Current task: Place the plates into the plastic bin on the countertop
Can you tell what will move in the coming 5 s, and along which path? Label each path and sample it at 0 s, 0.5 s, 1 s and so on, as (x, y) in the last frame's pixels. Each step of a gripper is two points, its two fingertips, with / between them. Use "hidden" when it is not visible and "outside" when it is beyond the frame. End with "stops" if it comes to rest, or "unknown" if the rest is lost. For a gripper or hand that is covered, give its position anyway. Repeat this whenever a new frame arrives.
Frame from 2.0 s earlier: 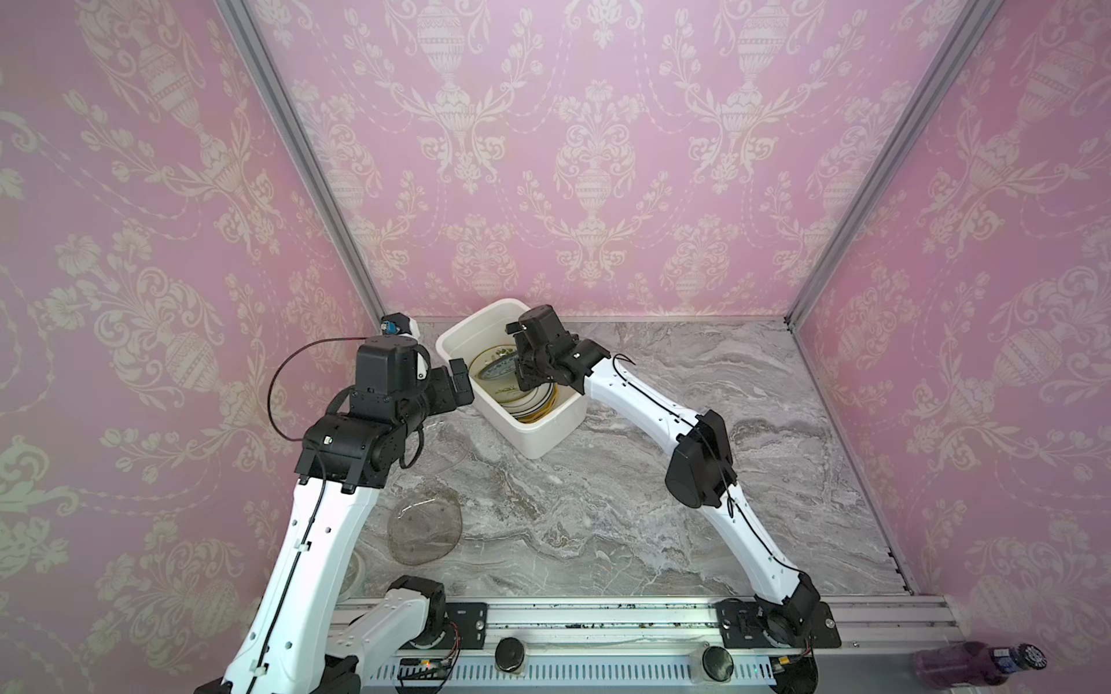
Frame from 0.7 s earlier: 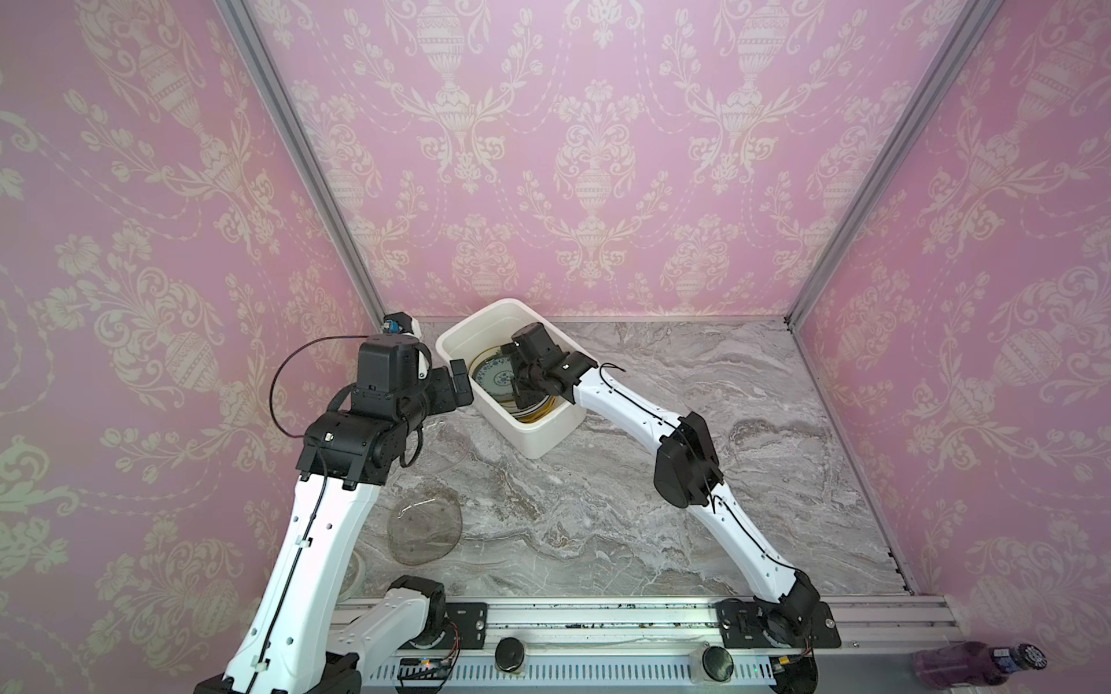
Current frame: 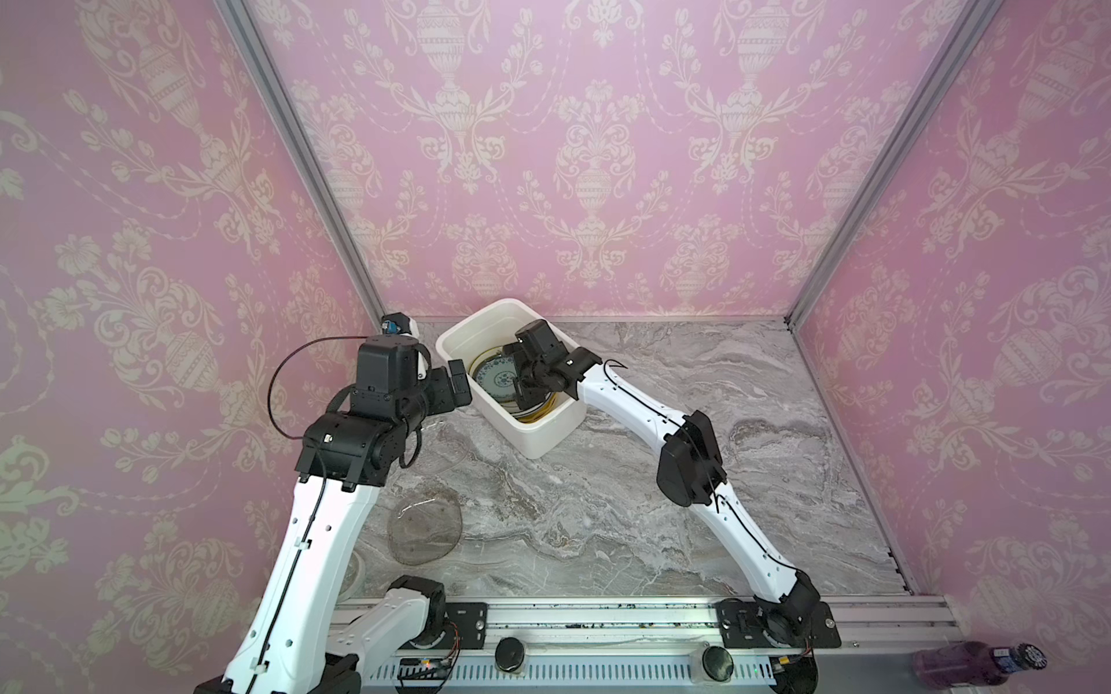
robot's left gripper: (408, 381)/(463, 371) (403, 384)/(459, 373) (380, 383)/(440, 369) (370, 386)/(429, 363) (382, 413)/(430, 377) (389, 456)/(439, 419) (380, 535)/(419, 488) (391, 557)/(403, 503) (388, 553)/(397, 500) stops
robot's right gripper: (506, 354)/(516, 394) (509, 358)/(524, 396) (509, 308)/(534, 345) (519, 329)/(560, 343) (599, 345)/(637, 341) (615, 360)/(634, 360) (490, 440)/(516, 436) (435, 510)/(466, 509) (448, 522)/(473, 525) (455, 525)/(469, 528) (458, 526)/(463, 527)

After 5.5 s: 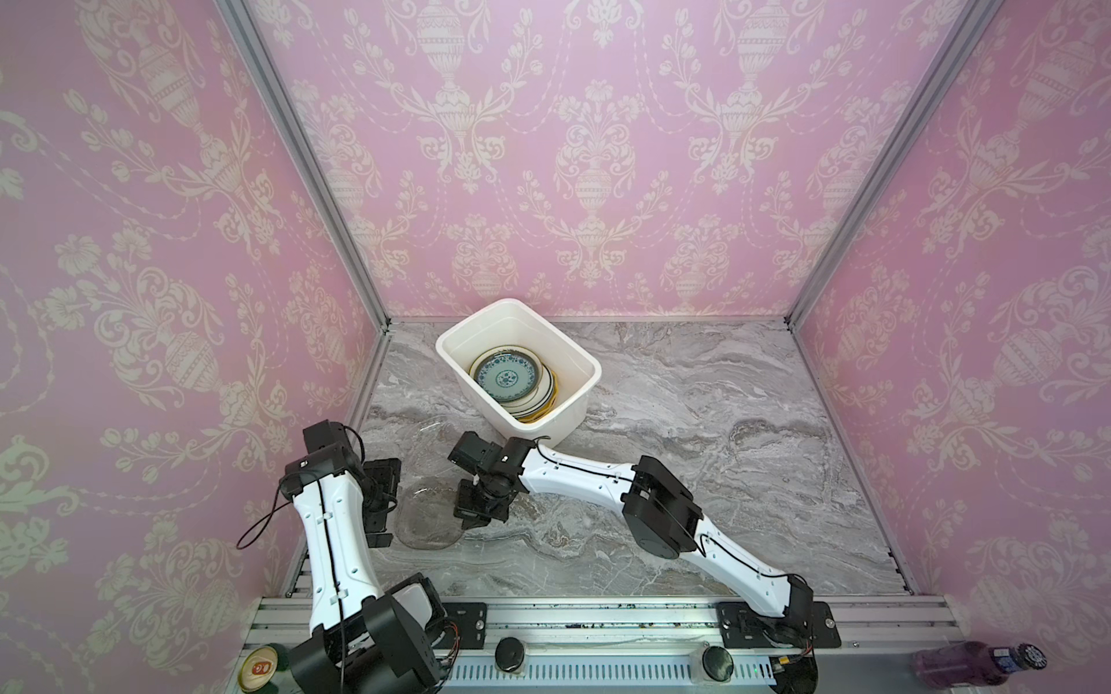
smoky brown glass plate: (429, 515) (441, 502) (452, 488) (490, 437) (522, 371) (518, 348) (511, 348) (503, 352) (500, 358) (500, 364) (500, 367)
robot's left gripper: (390, 536)/(397, 483) (377, 495)/(383, 440) (355, 412)/(379, 364) (390, 359)/(434, 334) (431, 327)/(485, 333) (436, 327)/(490, 346) (435, 333)/(489, 351) (435, 336)/(488, 352) stops
robot's right gripper: (464, 526)/(465, 526) (482, 502)/(483, 502) (494, 491)/(494, 491) (530, 443)/(531, 443) (563, 386)/(564, 387) (543, 367)/(544, 367) (529, 370)/(529, 371) (515, 369)/(515, 370) (513, 385)/(513, 385) stops

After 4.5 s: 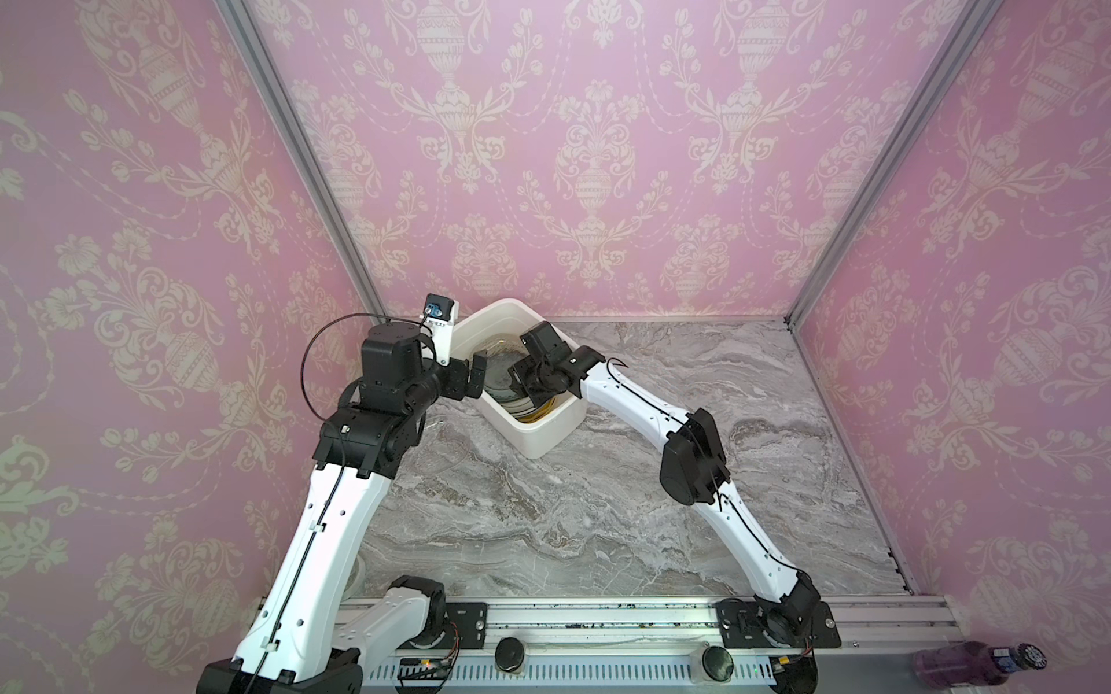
robot's left gripper: (431, 339)/(485, 354) (428, 339)/(482, 353) (425, 339)/(480, 353) (422, 340)/(478, 353) (400, 345)/(460, 350) (377, 357)/(440, 354) (372, 405)/(427, 381) (390, 483)/(434, 448) (399, 486)/(432, 452) (408, 480)/(437, 451) (412, 472)/(435, 452)
robot's right gripper: (513, 385)/(513, 385) (513, 385)/(513, 385) (512, 384)/(514, 387) (510, 380)/(515, 388) (503, 367)/(520, 389) (511, 334)/(530, 355) (536, 308)/(559, 319) (578, 405)/(600, 405) (587, 499)/(598, 465) (588, 555)/(584, 510) (572, 550)/(569, 509)

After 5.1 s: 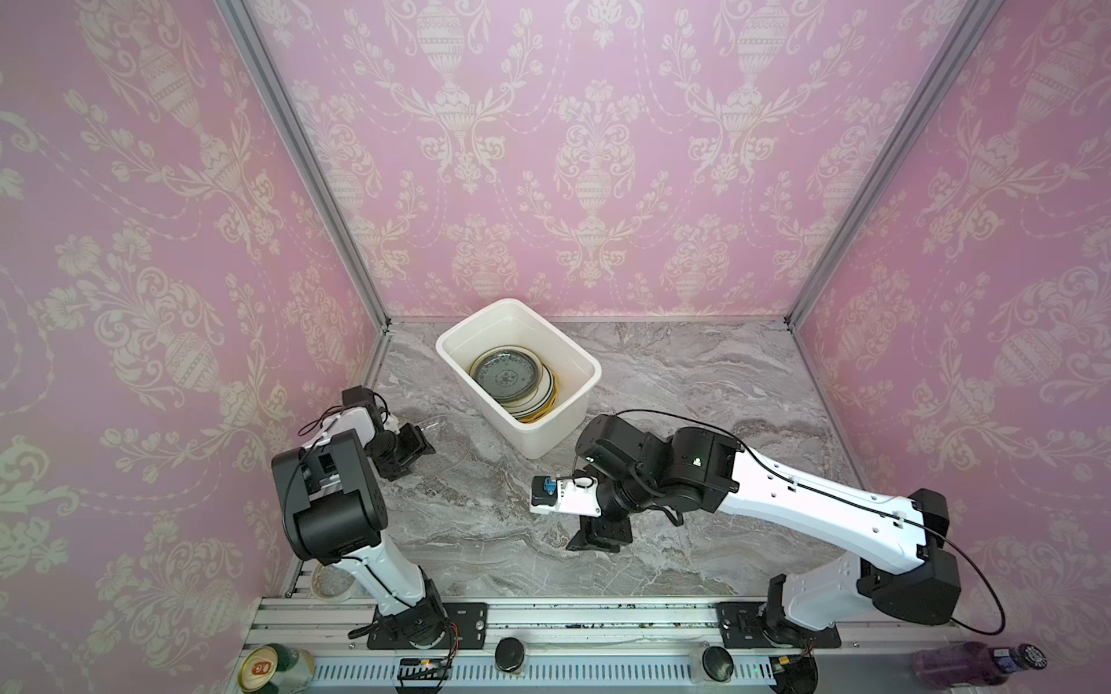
clear textured glass plate: (429, 429) (429, 429) (429, 429) (429, 429) (429, 428) (429, 425) (411, 401) (406, 333) (473, 327) (503, 323) (502, 311)
robot's left gripper: (413, 469)/(434, 451) (414, 464)/(421, 457) (398, 466)/(399, 465) (400, 466)/(417, 452) (409, 460)/(416, 455) (412, 456)/(413, 455) (379, 438)/(380, 437) (386, 360)/(387, 359) (465, 340)/(466, 339) (484, 348)/(485, 347) (485, 346)/(490, 339)
robot's right gripper: (569, 549)/(567, 508) (567, 541)/(567, 501) (560, 517)/(566, 476) (555, 504)/(566, 463) (549, 504)/(559, 464) (545, 496)/(557, 456) (541, 440)/(567, 406) (568, 362)/(595, 353) (541, 336)/(563, 341) (532, 333)/(536, 336) (535, 326)/(536, 326)

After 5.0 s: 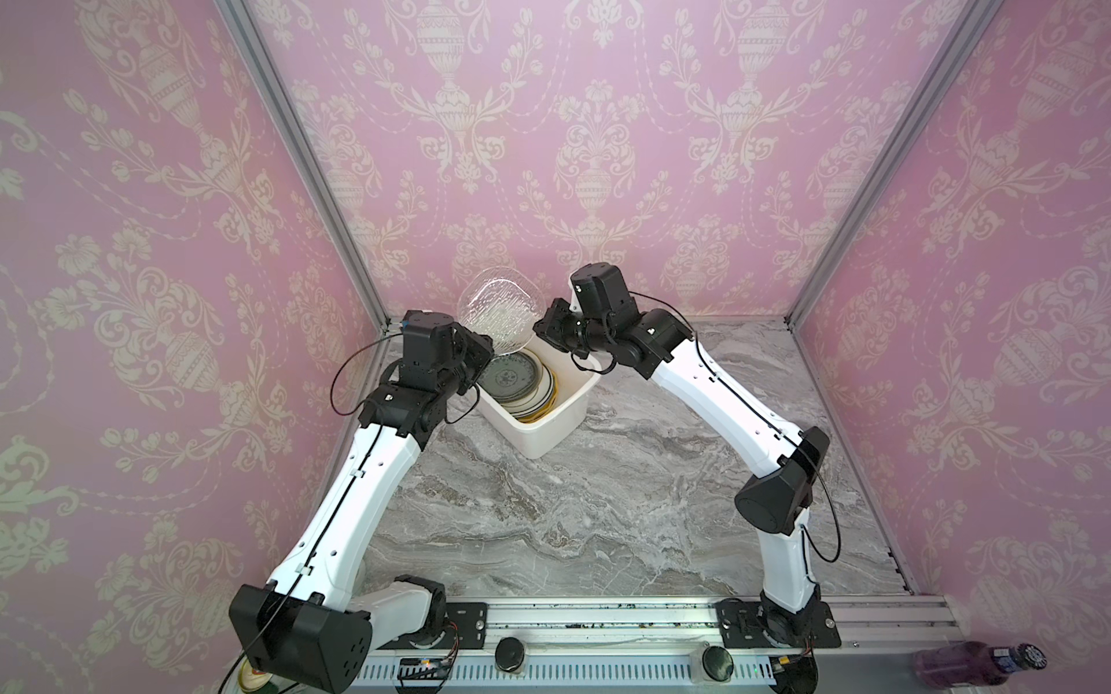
clear textured glass plate: (502, 311) (507, 319) (508, 338) (507, 354) (504, 359) (501, 362) (500, 367) stops
robot's left gripper: (485, 346)/(490, 339) (465, 359)/(483, 337) (443, 361)/(475, 336) (441, 365)/(474, 342) (437, 366)/(471, 343) (430, 369)/(466, 346) (429, 370)/(465, 346) (425, 370)/(461, 346) (405, 361)/(448, 337) (387, 386)/(437, 360) (386, 449)/(433, 431)
robot's right gripper: (535, 326)/(536, 326) (539, 329)/(540, 329) (536, 352)/(537, 353) (533, 368)/(534, 368) (527, 363)/(528, 363) (516, 362)/(517, 362) (514, 378)/(514, 379) (511, 375)/(516, 381) (513, 336)/(528, 351) (551, 304)/(580, 313) (721, 390)/(756, 395)

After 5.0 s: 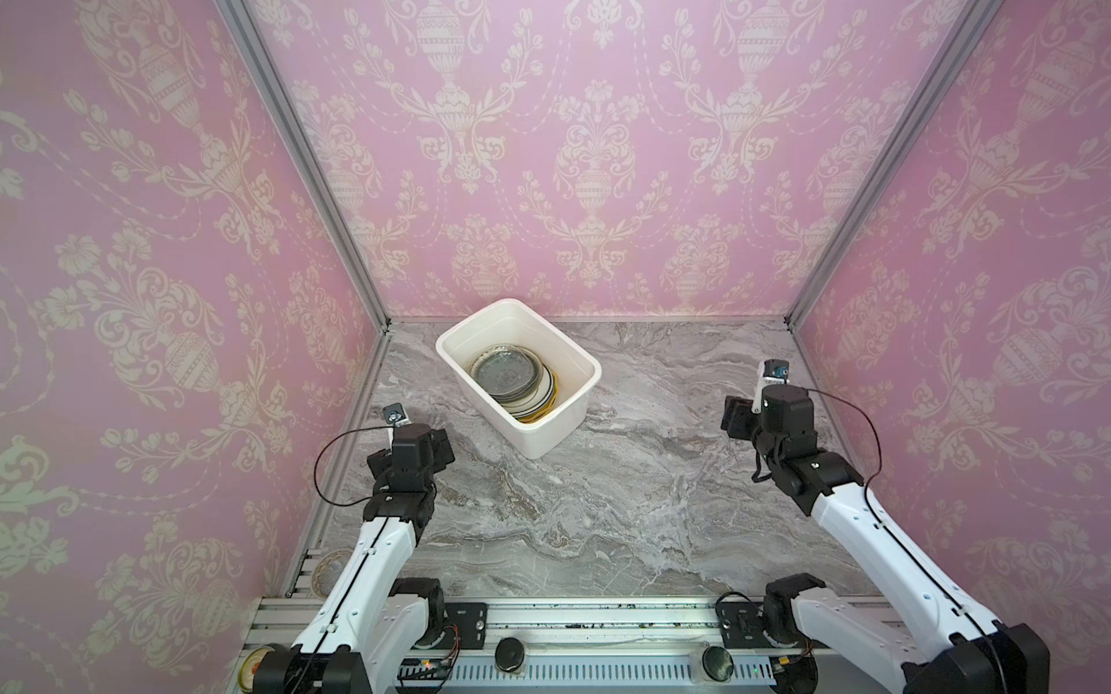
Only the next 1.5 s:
robot's left gripper: (387, 451)/(434, 434) (407, 441)/(451, 430) (420, 425)/(462, 418) (419, 421)/(461, 414)
robot's right gripper: (725, 398)/(760, 403) (716, 427)/(748, 429) (708, 416)/(749, 418) (703, 411)/(743, 411)

